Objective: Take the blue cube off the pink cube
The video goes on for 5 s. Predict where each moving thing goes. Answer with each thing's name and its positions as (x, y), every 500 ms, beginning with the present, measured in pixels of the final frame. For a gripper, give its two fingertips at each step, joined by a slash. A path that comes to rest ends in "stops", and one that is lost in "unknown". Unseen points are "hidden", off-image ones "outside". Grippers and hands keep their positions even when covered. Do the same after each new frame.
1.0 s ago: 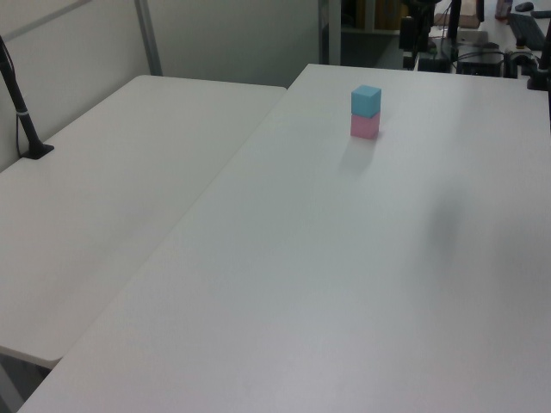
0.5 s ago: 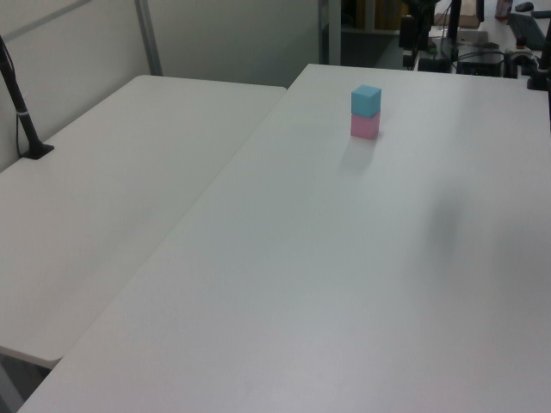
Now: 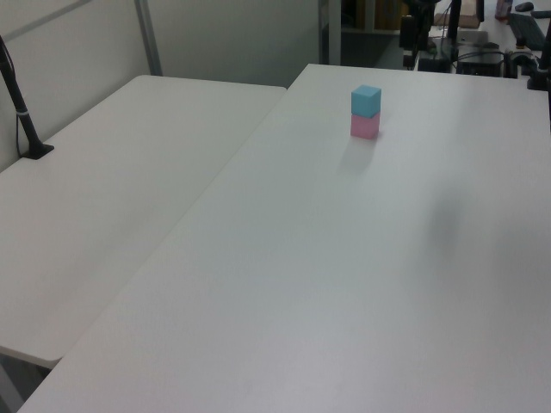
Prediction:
blue cube: (366, 102) (366, 102) (366, 102) (367, 102) (366, 102) (361, 97) (333, 100) (305, 156) (305, 220) (316, 244) (319, 246)
gripper: (420, 50)/(408, 65) (396, 54)/(380, 68) (378, 63)/(360, 77) (382, 80)/(364, 95) (377, 88)/(360, 103) (373, 91)/(361, 102) (340, 79)/(330, 89) (301, 153)/(292, 166) (308, 209)/(302, 225) (318, 234)/(314, 252) (329, 216)/(319, 246)

